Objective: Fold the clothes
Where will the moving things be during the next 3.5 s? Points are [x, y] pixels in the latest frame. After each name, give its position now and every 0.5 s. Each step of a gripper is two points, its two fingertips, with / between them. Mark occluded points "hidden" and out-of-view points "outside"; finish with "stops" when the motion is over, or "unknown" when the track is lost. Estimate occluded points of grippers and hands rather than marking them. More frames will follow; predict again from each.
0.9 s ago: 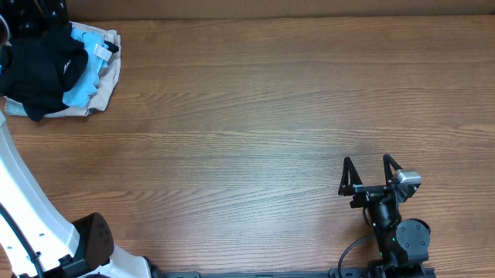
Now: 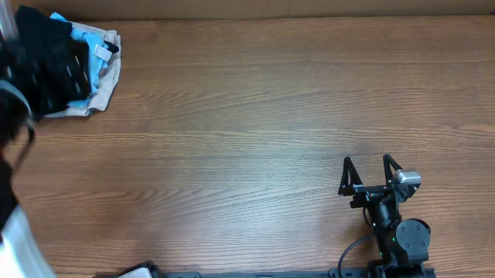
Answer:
robot's left gripper: [28, 57]/[87, 51] [96, 141]/[150, 145] [106, 145]/[157, 151] [124, 153]/[170, 159] [133, 162]/[174, 165] stops

